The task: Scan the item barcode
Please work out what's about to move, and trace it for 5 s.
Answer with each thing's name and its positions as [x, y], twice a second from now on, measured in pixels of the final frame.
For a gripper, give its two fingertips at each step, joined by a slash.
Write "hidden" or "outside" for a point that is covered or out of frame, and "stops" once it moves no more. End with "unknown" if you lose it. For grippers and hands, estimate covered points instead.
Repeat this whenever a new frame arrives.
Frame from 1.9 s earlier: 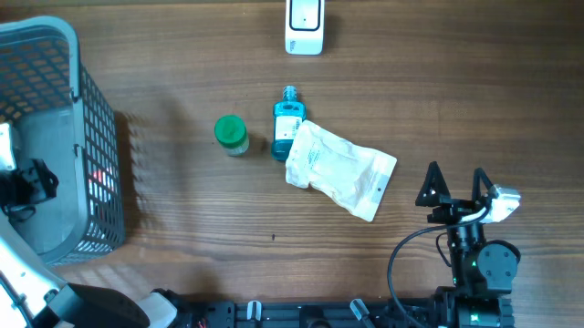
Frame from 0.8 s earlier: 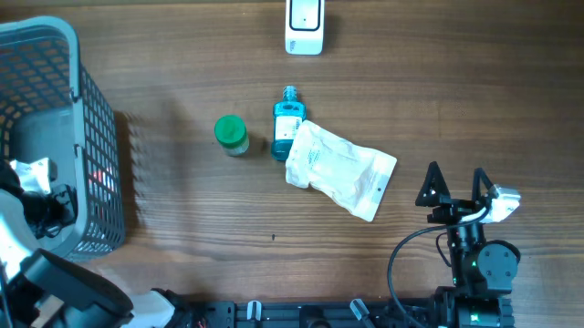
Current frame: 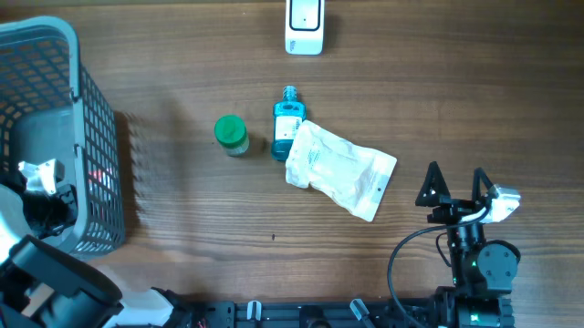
white flat pouch: [340, 169] [340, 169] [340, 169] [340, 169] [340, 169] [358, 176] [395, 189] [433, 202] [453, 210] stops
silver and red snack packet: [97, 186] [96, 185] [94, 183] [93, 182] [60, 136] [82, 127] [171, 169] [260, 210] [308, 232] stops
robot's left gripper: [72, 221]/[95, 211] [85, 220]/[105, 212] [71, 218]/[74, 217] [69, 215]/[69, 215] [65, 176]/[65, 176] [27, 53]/[27, 53] [221, 54]/[221, 54] [281, 148]/[281, 148] [280, 147]/[280, 147] [178, 23]/[237, 39] outside/[44, 62]

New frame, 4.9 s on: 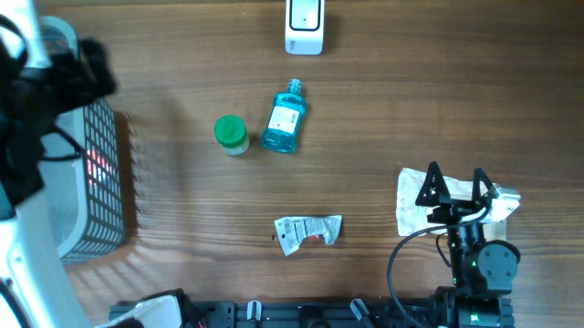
small red and white box: [98, 164] [98, 164] [98, 164] [97, 162] [96, 160] [96, 159] [95, 155] [32, 115] [148, 130] [265, 145] [275, 170]
robot's left gripper: [28, 73]/[96, 50] outside [63, 186]/[29, 149] [90, 191]/[54, 164] [100, 186]/[66, 160] [104, 182]/[79, 163] [105, 172]/[90, 160] [42, 131]/[17, 114] [128, 71]/[106, 40] [242, 149]/[258, 122] [258, 170]/[274, 155]

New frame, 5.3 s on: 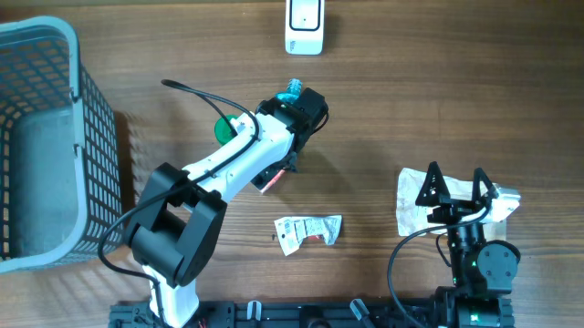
robot's left gripper: [252, 176]/[278, 149] [254, 122]/[289, 85] [137, 109]/[164, 55] [97, 128]/[123, 70] [77, 138]/[101, 79] [80, 145]/[107, 87] [83, 144]/[110, 87] [82, 145]/[109, 88] stops
robot's right gripper: [433, 163]/[475, 169] [447, 159]/[474, 172] [421, 167]/[451, 166] [437, 102]/[484, 117] [369, 76]/[426, 77] [317, 109]/[367, 104] [336, 176]/[383, 181] [322, 244]/[363, 221] [302, 228]/[333, 201] [308, 238]/[334, 210] [313, 246]/[336, 220]

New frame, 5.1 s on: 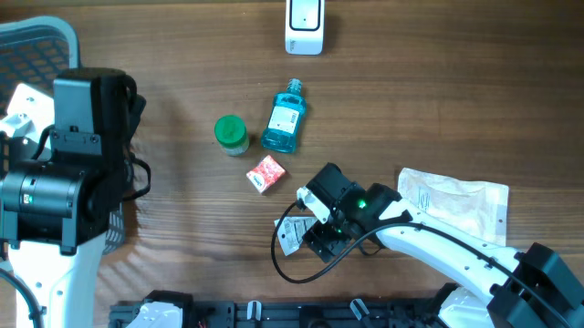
silver and red snack packet: [308, 232] [308, 228] [310, 211] [314, 199] [317, 188] [309, 162] [315, 168] [284, 140] [266, 50] [286, 13] [291, 18]
robot's left gripper: [82, 150]/[110, 93] [83, 154]/[110, 97] [83, 155]/[110, 97] [83, 155]/[110, 97] [84, 155]/[109, 97] [84, 153]/[109, 94] [84, 151]/[108, 93] [86, 150]/[110, 92] [96, 144]/[123, 89] [98, 147]/[125, 93] [98, 148]/[126, 94]
robot's right gripper: [311, 247]/[335, 222] [309, 242]/[333, 218] [316, 222]/[326, 211] [320, 209]/[328, 200] [324, 198]/[331, 188] [320, 169]/[328, 156] [333, 182]/[341, 168] [290, 152]/[298, 139] [278, 63]/[287, 51] [255, 3]/outside [285, 10]/[285, 14]

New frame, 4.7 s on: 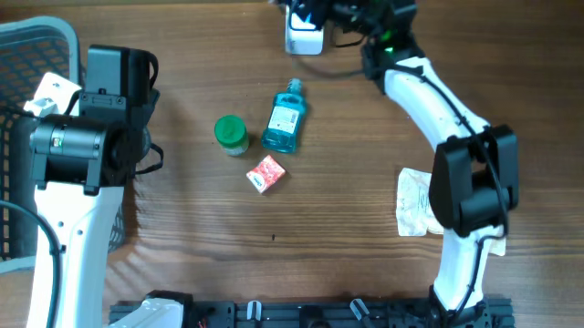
silver and red snack packet: [297, 5] [287, 26] [290, 14] [291, 14] [292, 14] [293, 15] [384, 49] [475, 84] [550, 119] [564, 156] [567, 160]
robot's right gripper: outside [280, 23]/[279, 32] [286, 0]/[284, 12] [289, 9]/[286, 20] [288, 9]/[285, 20] [292, 0]/[288, 10] outside/[321, 3] [508, 42]/[520, 52] [548, 124]/[558, 133] [567, 158]/[576, 168] [549, 139]/[582, 171]

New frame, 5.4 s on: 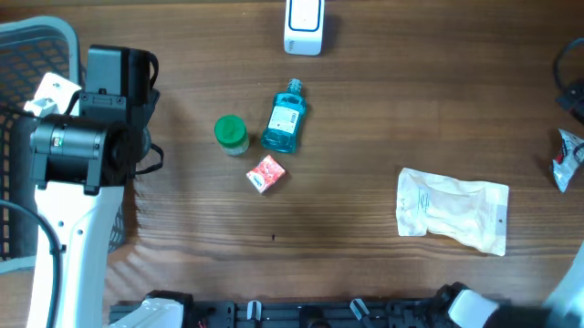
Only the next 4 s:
white flat pouch: [453, 210] [453, 210] [453, 210] [453, 210] [408, 165] [378, 157] [376, 136] [376, 122] [370, 120]
robot's right gripper: [574, 82]/outside [491, 167]/[512, 213] [450, 209]/[455, 253] [455, 209]/[459, 242] [418, 179]/[419, 181] [383, 160]/[383, 161] [390, 144]/[391, 144] [397, 118]/[398, 117] [361, 129]/[362, 129]

